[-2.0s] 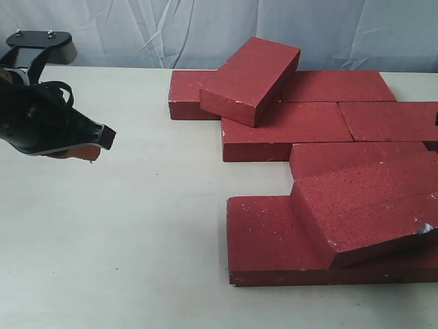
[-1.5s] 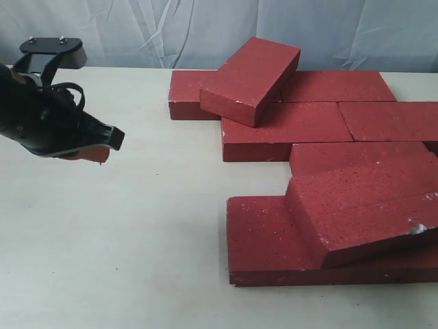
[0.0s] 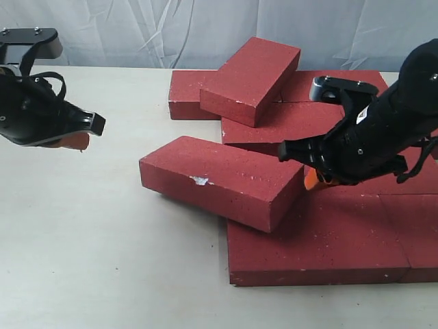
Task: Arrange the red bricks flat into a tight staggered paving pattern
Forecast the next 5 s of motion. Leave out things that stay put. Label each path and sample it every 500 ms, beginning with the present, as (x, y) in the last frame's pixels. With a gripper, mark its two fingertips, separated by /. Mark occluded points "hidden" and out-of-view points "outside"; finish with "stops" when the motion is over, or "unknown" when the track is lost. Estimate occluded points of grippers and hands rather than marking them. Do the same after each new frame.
red brick with white chip: (220, 182) (166, 176) (159, 178) (152, 180) (149, 179) (151, 176) (157, 175) (173, 176) (187, 177) (197, 179) (210, 178)
robot's left gripper: (89, 144)/(89, 144) (91, 132)/(92, 132) (79, 122)/(79, 122) (67, 137)/(67, 137) (76, 156)/(77, 156) (81, 167)/(81, 167) (87, 170)/(87, 170) (109, 173)/(109, 173) (112, 173)/(112, 173) (120, 183)/(121, 183) (148, 191)/(148, 191)
robot's right gripper: (310, 187)/(310, 187) (245, 175)/(245, 175) (229, 165)/(229, 165) (206, 197)/(206, 197) (177, 231)/(177, 231) (197, 212)/(197, 212) (211, 152)/(211, 152) (243, 147)/(243, 147) (247, 152)/(247, 152) stops

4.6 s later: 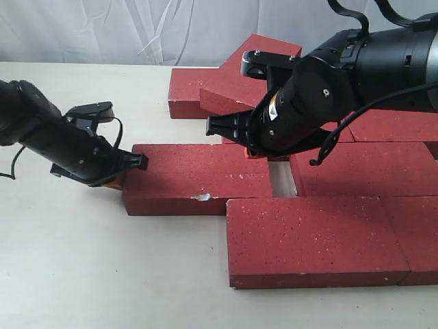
red brick with white chip: (198, 179) (213, 178) (228, 178) stops
plain red brick: (250, 81) (250, 81) (250, 81) (250, 81) (250, 81) (250, 81) (250, 81) (250, 81) (251, 81) (251, 83) (253, 92)
robot's left gripper: (129, 188)/(130, 188) (150, 190)/(150, 190) (161, 187)/(162, 187) (122, 201)/(123, 201) (100, 204)/(101, 204) (51, 170)/(51, 170) (40, 119)/(40, 119) (81, 99)/(82, 98) (129, 101)/(130, 101) (118, 101)/(118, 101) (118, 101)/(118, 101)
robot's right gripper: (249, 154)/(249, 154) (249, 155)/(249, 155) (250, 154)/(250, 154) (257, 165)/(257, 165) (258, 189)/(258, 189) (288, 149)/(288, 149) (353, 106)/(353, 106) (335, 110)/(335, 110) (284, 70)/(284, 70) (243, 66)/(243, 66) (246, 104)/(246, 104)

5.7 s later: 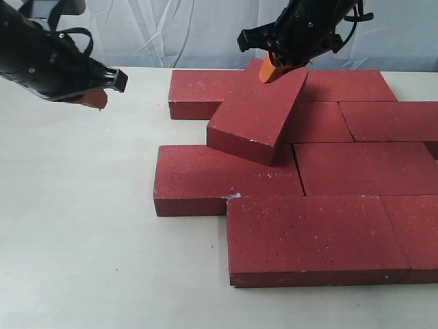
plain red brick: (257, 112) (257, 112) (264, 136) (264, 136) (264, 136) (264, 136) (264, 136) (264, 136) (264, 136) (264, 136) (254, 134)
robot's left gripper: (107, 103)/(107, 103) (86, 122)/(86, 122) (88, 121)/(88, 122) (93, 118)/(94, 118) (93, 116)/(94, 116) (93, 113)/(94, 113) (93, 112)/(94, 112) (94, 110)/(94, 110) stops
robot's right gripper: (263, 80)/(263, 80) (259, 81)/(259, 81) (265, 119)/(265, 119) (273, 99)/(273, 99) (274, 132)/(274, 132) (260, 124)/(260, 124) (277, 100)/(277, 100) (295, 128)/(295, 128) (281, 127)/(281, 127) (322, 141)/(322, 141) (284, 184)/(284, 184)

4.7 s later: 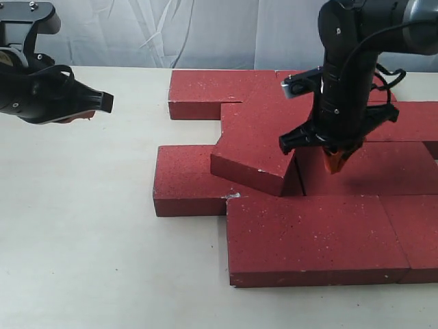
plain red brick: (264, 136) (249, 132) (245, 132) (245, 132) (245, 132) (239, 136) (230, 142) (224, 149) (223, 154) (208, 153) (205, 161)
robot's left gripper: (94, 110)/(94, 110) (95, 109)/(96, 109) (96, 108)/(96, 108) (109, 128)/(110, 128) (124, 153)/(125, 153) (153, 175)/(153, 175) (153, 171)/(153, 171) (152, 171)/(152, 171) (148, 171)/(148, 171) (128, 145)/(129, 145) (112, 142)/(113, 142)
robot's right gripper: (330, 171)/(330, 171) (252, 186)/(252, 186) (260, 172)/(260, 172) (311, 115)/(311, 115) (313, 85)/(313, 85) (306, 86)/(306, 86) (303, 116)/(303, 116) (291, 132)/(291, 132) (290, 141)/(290, 141) (289, 168)/(289, 168) (297, 170)/(297, 170)

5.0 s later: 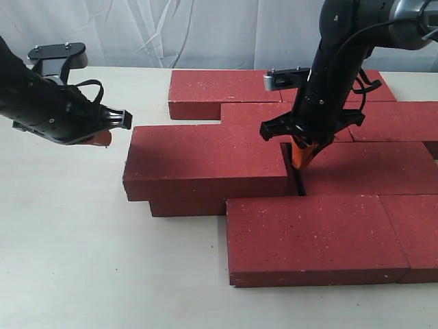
plain red brick: (205, 162) (205, 162) (198, 153) (184, 145) (174, 151) (173, 151) (162, 129) (144, 105) (122, 101) (113, 115) (104, 122)
robot's left gripper: (110, 141)/(111, 141) (108, 142)/(108, 142) (119, 163)/(119, 163) (99, 131)/(99, 131) (76, 133)/(76, 133) (87, 148)/(87, 148) (94, 148)/(94, 148) (79, 113)/(79, 112) (51, 108)/(52, 108) (53, 122)/(54, 122) (39, 121)/(39, 121)
robot's right gripper: (297, 169)/(297, 169) (287, 167)/(287, 167) (279, 170)/(279, 170) (255, 118)/(255, 118) (258, 112)/(258, 112) (251, 143)/(251, 143) (233, 132)/(233, 132) (216, 82)/(216, 82) (185, 91)/(185, 91) (181, 112)/(181, 112) (169, 117)/(169, 117)

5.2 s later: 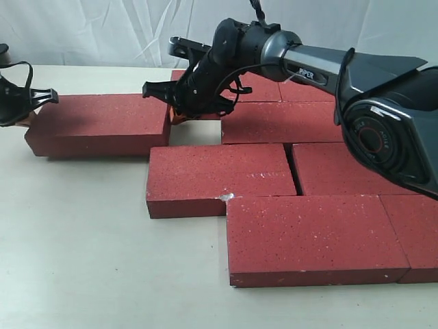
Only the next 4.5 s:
robot's left gripper: (37, 122)/(37, 122) (21, 125)/(21, 125) (18, 112)/(19, 112) (43, 125)/(44, 125) (52, 167)/(52, 167) (83, 162)/(84, 162) (112, 189)/(113, 189) (143, 184)/(144, 184) (159, 186)/(160, 186) (147, 196)/(147, 196)
robot's right gripper: (169, 122)/(169, 122) (197, 130)/(197, 130) (225, 101)/(225, 101) (219, 130)/(219, 130) (401, 146)/(401, 146) (393, 135)/(393, 135) stops

